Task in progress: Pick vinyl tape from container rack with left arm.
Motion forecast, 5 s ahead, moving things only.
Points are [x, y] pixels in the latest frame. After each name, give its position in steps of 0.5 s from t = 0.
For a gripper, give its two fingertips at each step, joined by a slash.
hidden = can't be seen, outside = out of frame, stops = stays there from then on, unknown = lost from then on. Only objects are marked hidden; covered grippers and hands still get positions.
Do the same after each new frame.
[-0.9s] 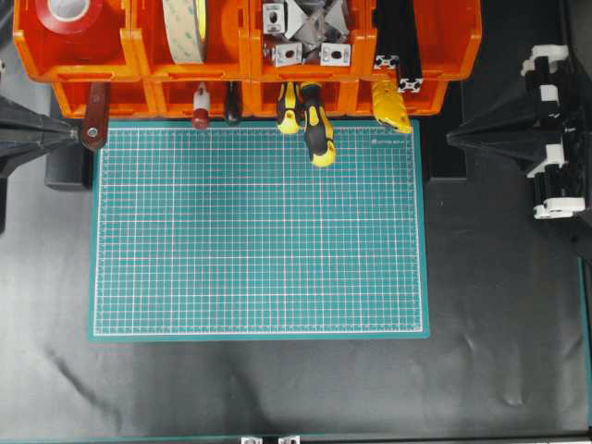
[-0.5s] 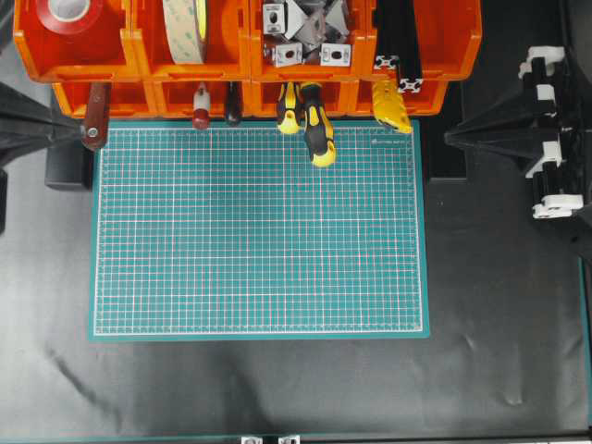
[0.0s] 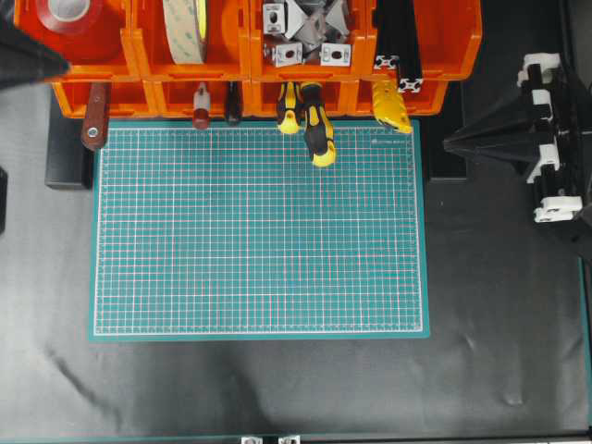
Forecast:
red vinyl tape roll: [69, 6] [69, 6] [69, 6] [69, 6] [69, 5] [76, 3] [153, 118] [232, 234] [245, 258] [243, 258] hidden
robot's left gripper: [71, 64]/[72, 72] [71, 14]/[72, 44] outside/[88, 66] outside/[96, 75] [92, 12]/[97, 63] [86, 12]/[87, 37] [94, 62]/[92, 90] [233, 255]/[226, 280] [248, 277]/[243, 296] [250, 264]/[246, 283] [261, 244]/[248, 303]
robot's right gripper: [448, 148]/[447, 137] [451, 148]/[450, 137] [457, 146]/[456, 135] [457, 146]/[456, 136] [458, 147]/[456, 136] [463, 148]/[461, 137] [467, 146]/[465, 135] stops

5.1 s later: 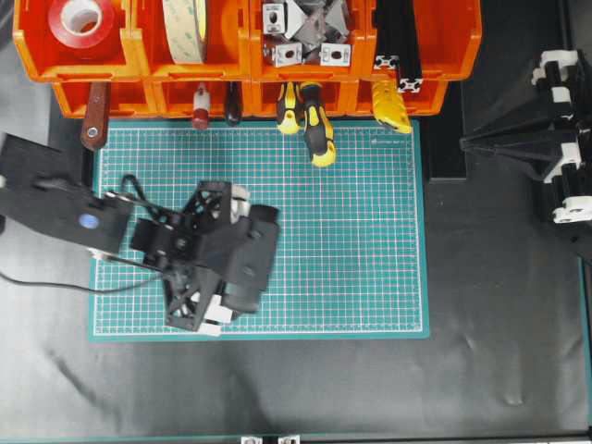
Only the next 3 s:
robot's left gripper: [268, 245]/[255, 303] [194, 226]/[177, 295] [55, 178]/[24, 258] [12, 127]/outside [16, 127]/outside [19, 121]/[1, 195] [17, 121]/outside
robot's right gripper: [468, 145]/[467, 134] [468, 143]/[467, 132] [469, 141]/[467, 130] [472, 139]/[470, 128] [482, 133]/[480, 121] [484, 133]/[482, 121] [484, 138]/[482, 126]

